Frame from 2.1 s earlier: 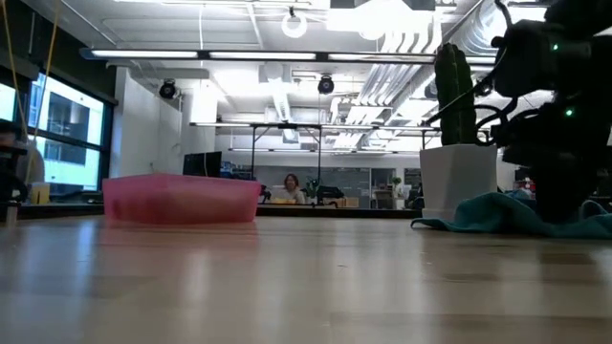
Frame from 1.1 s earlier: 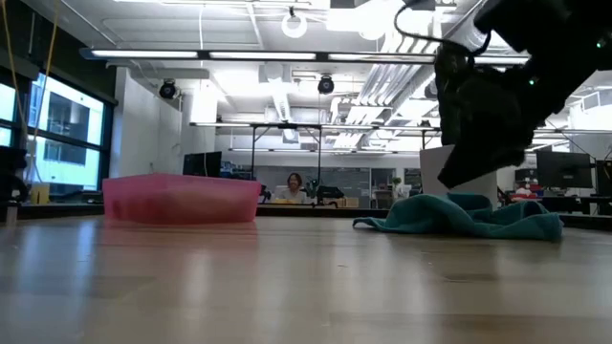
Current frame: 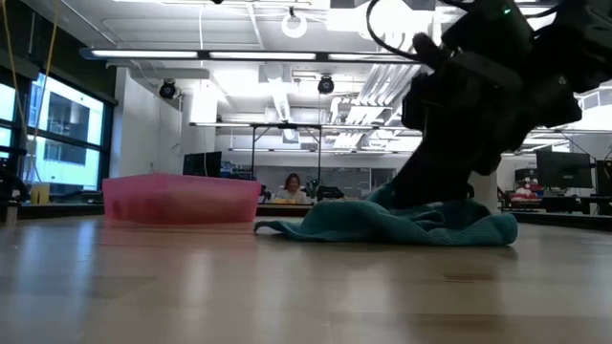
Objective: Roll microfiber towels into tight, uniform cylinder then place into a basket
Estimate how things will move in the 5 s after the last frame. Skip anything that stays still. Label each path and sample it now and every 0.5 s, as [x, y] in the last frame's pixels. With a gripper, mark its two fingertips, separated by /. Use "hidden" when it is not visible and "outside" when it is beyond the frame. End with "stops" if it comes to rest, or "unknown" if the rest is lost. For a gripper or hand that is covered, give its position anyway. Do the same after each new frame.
teal microfiber towel: [394, 221] [394, 221] [394, 221] [394, 221] [395, 221] [389, 223] [376, 226] [372, 227] [370, 227] [370, 220] [376, 183]
robot's left gripper: outside outside [330, 39]/[351, 14] [319, 128]/[339, 124] [314, 184]/[332, 191] [295, 224]/[310, 234] [291, 194]/[300, 196] [315, 49]/[324, 18] [315, 0]/outside [318, 1]/outside outside
robot's right gripper: [393, 192]/[393, 206] [384, 195]/[381, 200] [385, 197]/[382, 202] [387, 200]/[384, 205] [386, 200]/[384, 205] [387, 193]/[388, 206] [427, 51]/[407, 77] [481, 174]/[464, 178] [473, 225]/[461, 221] [470, 223]/[468, 222] [431, 69]/[431, 69]

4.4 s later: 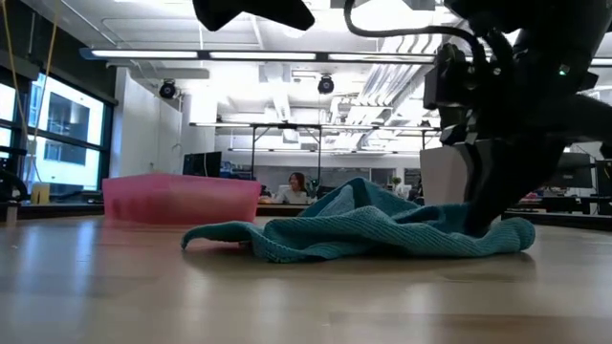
teal microfiber towel: [369, 227] [375, 190] [380, 153] [379, 139] [373, 139] [369, 135] [366, 129] [363, 129] [360, 127] [344, 128] [281, 141]
robot's left gripper: [317, 1]/outside outside outside outside [356, 0]/outside [317, 57]/[337, 54] [268, 92]/[284, 93] [251, 118]/[266, 124] [280, 100]/[297, 104] [283, 103]/[284, 103] outside
robot's right gripper: [468, 228]/[466, 227] [436, 104]/[435, 104] outside outside outside outside outside outside outside outside [368, 45]/[365, 52]

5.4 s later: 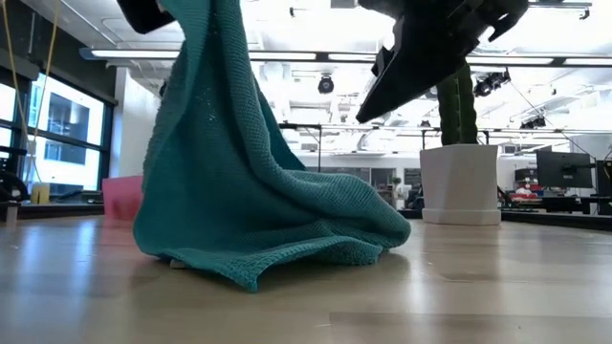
teal microfiber towel: [244, 172] [244, 174] [246, 172] [258, 167] [240, 161] [189, 177] [151, 193] [148, 210] [149, 210] [149, 209] [147, 201]
robot's right gripper: [366, 114]/[362, 118] [304, 117]/[304, 128] [290, 189]/[296, 189] [292, 192]/[294, 191] [286, 183]/[289, 184] [289, 178]/[292, 183] [313, 239]/[313, 242] [288, 170]/[281, 171] [225, 184]/[222, 175] [236, 201]/[237, 178] [252, 219]/[254, 197]

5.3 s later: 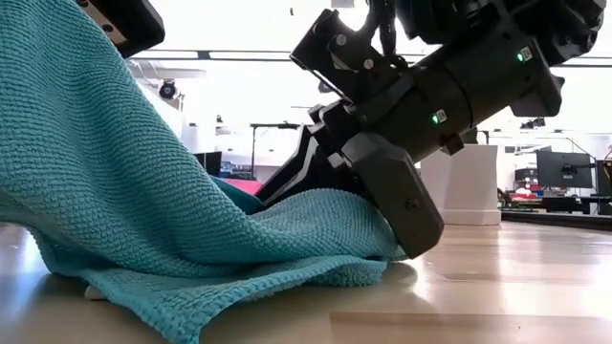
teal microfiber towel: [148, 191] [186, 188] [246, 170] [302, 128] [309, 102] [319, 101] [304, 118] [346, 174] [330, 191] [314, 209] [306, 218]
robot's left gripper: outside [7, 2]/[7, 2] [168, 78]/[168, 78] [248, 4]/[248, 4] outside [250, 4]/[250, 4] [239, 19]/[239, 19] [203, 113]/[203, 113] [171, 137]/[171, 137] [192, 173]/[192, 173] [200, 190]/[200, 190]
robot's right gripper: [249, 222]/[252, 206] [277, 217]/[277, 216] [362, 96]/[361, 95] [382, 33]/[382, 33] [399, 46]/[399, 46] [397, 40]/[397, 40] [422, 73]/[422, 73] [526, 144]/[526, 144] [466, 146]/[466, 146] [421, 178]/[421, 178] [406, 194]/[405, 194]

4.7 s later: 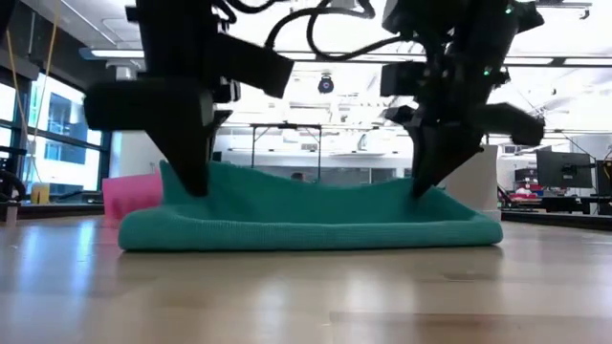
teal microfiber towel: [308, 216] [304, 220] [300, 224] [295, 225] [295, 225] [295, 225] [296, 225] [298, 225] [300, 225] [299, 222] [294, 218]
robot's left gripper: [203, 176]/[203, 176] [210, 184]/[210, 184] [203, 193]/[203, 193] [202, 203]/[201, 203] [204, 202]/[204, 202] [203, 202]/[203, 202] [206, 203]/[206, 203] [206, 203]/[206, 203] [206, 203]/[206, 203] [198, 199]/[198, 199] [208, 183]/[208, 183]
robot's right gripper: [417, 194]/[417, 194] [399, 197]/[397, 196] [391, 207]/[389, 206] [386, 211]/[384, 210] [385, 213]/[383, 211] [389, 218]/[379, 209] [384, 219]/[373, 214] [406, 225]/[397, 223] [400, 224]/[397, 223] [402, 219]/[402, 219] [388, 207]/[388, 207]

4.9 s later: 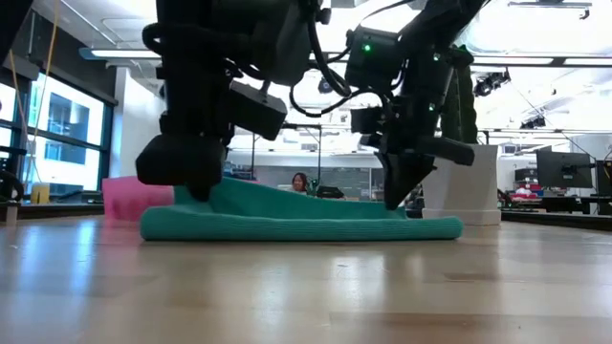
teal microfiber towel: [295, 218] [294, 218] [295, 219] [295, 219] [296, 220] [298, 223] [306, 225] [312, 235] [314, 237] [314, 237] [366, 236]
robot's left gripper: [205, 184]/[205, 184] [209, 181]/[209, 181] [208, 181]/[208, 181] [208, 182]/[208, 182] [202, 190]/[202, 190] [210, 200]/[209, 205] [182, 179]/[176, 191] [249, 215]/[247, 221] [303, 110]/[304, 105] outside outside
robot's right gripper: [390, 207]/[390, 207] [379, 203]/[379, 203] [378, 199]/[373, 193] [382, 203]/[377, 198] [389, 229]/[382, 223] [388, 229]/[382, 222] [389, 229]/[382, 222] [377, 191]/[372, 183] [383, 162]/[383, 161] [359, 200]/[366, 200] [432, 247]/[431, 238]

